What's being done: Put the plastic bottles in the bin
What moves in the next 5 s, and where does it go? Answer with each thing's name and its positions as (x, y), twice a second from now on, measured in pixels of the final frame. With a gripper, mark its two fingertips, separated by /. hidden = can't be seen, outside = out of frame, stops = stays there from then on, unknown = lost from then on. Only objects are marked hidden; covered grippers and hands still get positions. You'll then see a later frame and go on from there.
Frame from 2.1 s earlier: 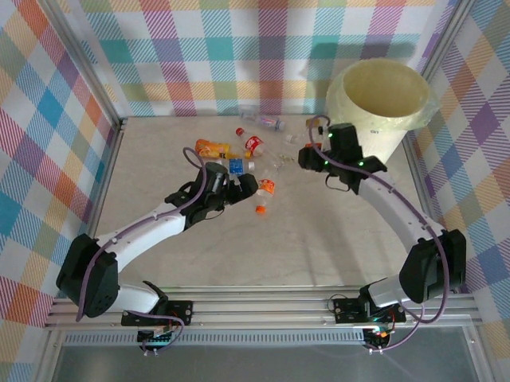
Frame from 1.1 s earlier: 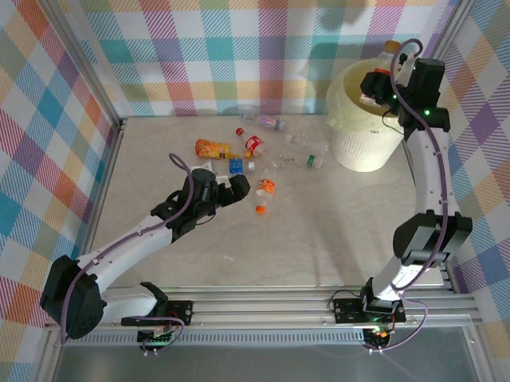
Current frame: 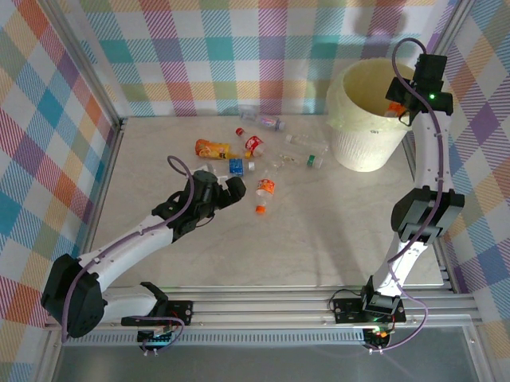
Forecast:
robot's left gripper: (214, 191)/(239, 181) (217, 196)/(240, 184) (217, 197)/(240, 183) (208, 189)/(232, 175) (205, 166)/(230, 156) (210, 171)/(235, 165) (219, 188)/(243, 181) (228, 198)/(254, 191) (201, 167)/(228, 176) (202, 167)/(225, 174) (206, 176)/(228, 182)
robot's right gripper: (399, 83)/(420, 96) (398, 79)/(423, 93) (379, 88)/(407, 103) (353, 111)/(374, 124) (338, 135)/(354, 146) (336, 136)/(352, 147) (327, 141)/(341, 150) (324, 142)/(339, 151) (323, 145)/(339, 154) (325, 147)/(343, 155) (326, 148)/(343, 155)

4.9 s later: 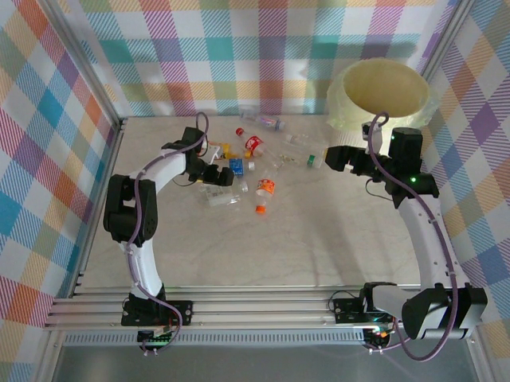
clear square bottle with white label: (222, 193) (223, 197) (229, 195) (236, 193) (237, 194) (247, 185) (264, 175) (283, 168) (288, 165) (298, 156) (327, 120)
robot's left gripper: (206, 174)/(228, 179) (206, 188)/(229, 192) (220, 206)/(245, 212) (224, 203)/(251, 209) (225, 207)/(248, 214) (228, 201)/(250, 207) (254, 183)/(276, 193) (271, 175)/(293, 189) (274, 173)/(296, 186) (266, 175)/(293, 191) (216, 172)/(248, 175)
robot's right gripper: (326, 148)/(343, 155) (327, 148)/(344, 155) (327, 148)/(345, 155) (327, 148)/(345, 155) (328, 147)/(346, 155) (323, 153)/(339, 164) (296, 150)/(308, 163) (282, 158)/(295, 170) (284, 160)/(291, 166) (297, 148)/(305, 154) (324, 103)/(333, 110)

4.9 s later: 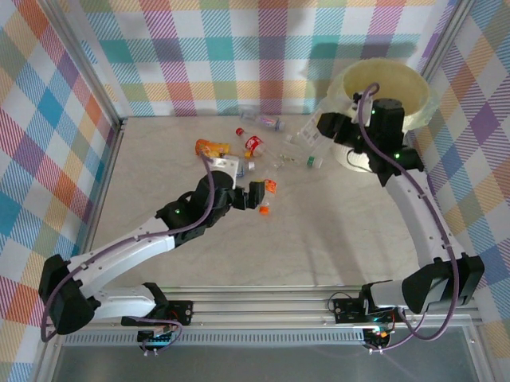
clear square bottle with white label: (320, 132) (355, 69) (373, 74) (377, 78) (374, 93) (377, 104) stops
clear bottle with orange cap and label: (268, 188) (268, 188) (268, 188) (268, 188) (268, 188) (268, 188) (268, 188) (268, 188) (268, 188) (280, 175) (301, 154)
robot's left gripper: (226, 171)/(257, 177) (196, 179)/(229, 178) (186, 189)/(217, 185) (198, 192)/(228, 186) (207, 194)/(236, 189) (224, 195)/(251, 190) (236, 195)/(262, 191) (216, 192)/(243, 183) (199, 197)/(226, 186) (200, 198)/(227, 187) (213, 190)/(240, 181)
robot's right gripper: (318, 117)/(327, 124) (353, 60)/(361, 68) (374, 61)/(383, 71) (363, 66)/(373, 83) (367, 59)/(383, 80) (358, 81)/(375, 98) (318, 121)/(336, 132) (274, 161)/(297, 170) (258, 174)/(280, 181) (260, 185)/(274, 188) (269, 175)/(282, 178)

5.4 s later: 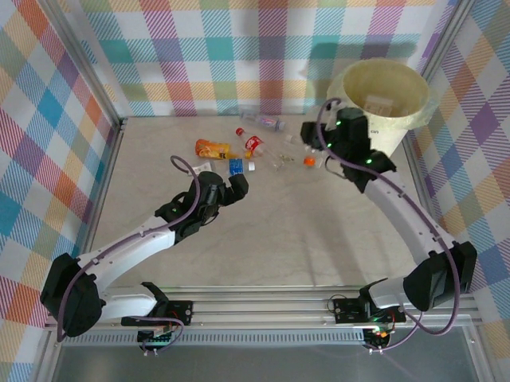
clear bottle with orange cap and label: (317, 137) (376, 88) (400, 82) hidden hidden hidden hidden hidden hidden hidden hidden
robot's left gripper: (213, 185)/(239, 175) (206, 188)/(231, 177) (199, 189)/(224, 178) (200, 193)/(226, 182) (200, 192)/(226, 180) (199, 192)/(223, 177) (198, 189)/(219, 172) (192, 179)/(211, 160) (185, 163)/(202, 141) (198, 177)/(210, 154) (213, 180)/(221, 156)
robot's right gripper: (304, 123)/(316, 127) (372, 55)/(385, 62) (407, 72)/(419, 80) (411, 90)/(430, 102) (405, 87)/(432, 104) (381, 95)/(405, 110) (333, 136)/(350, 143) (302, 160)/(318, 166) (287, 171)/(303, 179) (291, 170)/(309, 178) (292, 171)/(310, 178)

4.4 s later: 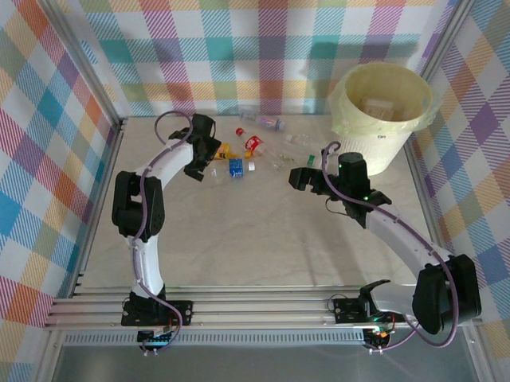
clear bottle with blue label: (231, 168) (233, 169) (234, 173) (236, 178) (237, 183) (253, 175) (268, 175) (285, 170) (327, 131) (379, 77) (371, 94)
robot's left gripper: (198, 168)/(211, 146) (208, 181)/(217, 157) (221, 182)/(226, 163) (220, 180)/(228, 165) (216, 179)/(229, 168) (243, 159)/(258, 155) (255, 157)/(270, 155) (262, 158)/(276, 157) (224, 139)/(250, 130) (192, 146)/(212, 127) (199, 150)/(214, 130)
robot's right gripper: (290, 170)/(308, 178) (291, 171)/(310, 178) (293, 171)/(312, 177) (293, 174)/(312, 180) (284, 187)/(301, 185) (265, 187)/(277, 187) (266, 175)/(284, 178) (263, 180)/(274, 180) (314, 123)/(326, 128) (373, 62)/(383, 75) (371, 54)/(385, 77)

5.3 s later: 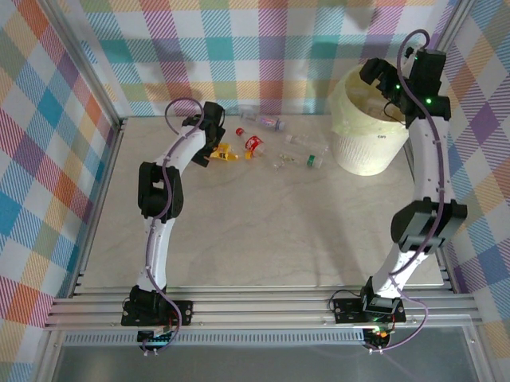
orange juice bottle: (221, 150) (220, 154) (243, 152) (266, 149) (291, 141) (328, 111) (369, 83) (392, 84) (386, 105) stops
robot's left gripper: (201, 155)/(213, 134) (203, 155)/(210, 142) (209, 149)/(217, 140) (262, 121)/(273, 117) (280, 123)/(291, 122) (265, 116)/(291, 113) (220, 127)/(250, 123) (202, 158)/(233, 154) (197, 160)/(227, 153) (195, 165)/(224, 157) (190, 168)/(220, 160)
robot's right gripper: (368, 64)/(384, 85) (346, 102)/(362, 116) (312, 144)/(325, 150) (289, 148)/(300, 155) (279, 151)/(286, 158) (290, 140)/(296, 145) (363, 76)/(371, 83) (379, 73)/(395, 94) (317, 87)/(342, 93) (287, 145)/(305, 136) (285, 155)/(301, 142)

